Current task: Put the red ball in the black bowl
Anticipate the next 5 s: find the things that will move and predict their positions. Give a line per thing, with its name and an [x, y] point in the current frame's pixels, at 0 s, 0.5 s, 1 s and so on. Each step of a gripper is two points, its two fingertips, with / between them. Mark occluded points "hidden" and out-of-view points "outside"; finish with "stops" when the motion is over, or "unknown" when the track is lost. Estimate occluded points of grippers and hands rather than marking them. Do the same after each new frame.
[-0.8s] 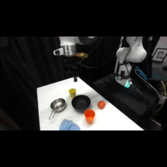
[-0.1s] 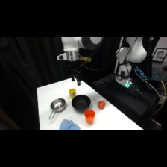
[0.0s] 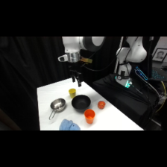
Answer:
red ball: [102, 105] [102, 105] [102, 105] [102, 105] [101, 105] [101, 105] [102, 105] [102, 105] [100, 101] [96, 95] [89, 91]
gripper: [74, 82]/[80, 86] [81, 87]/[87, 93] [88, 91]/[94, 97] [93, 95]/[99, 101] [96, 98]/[102, 104] [99, 101]/[105, 107] [100, 103]/[105, 107] [102, 105]/[103, 105] [103, 102]/[104, 103] [98, 94]/[99, 95] [89, 90]/[89, 90]

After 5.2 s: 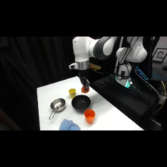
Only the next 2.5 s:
red ball: [85, 89] [80, 91] [79, 95] [79, 101] [80, 103] [80, 103]
gripper: [85, 89]/[86, 90] [80, 91]/[81, 91] [78, 95]/[78, 95] [79, 97]/[80, 98] [77, 94]/[81, 98] [76, 87]/[81, 91]

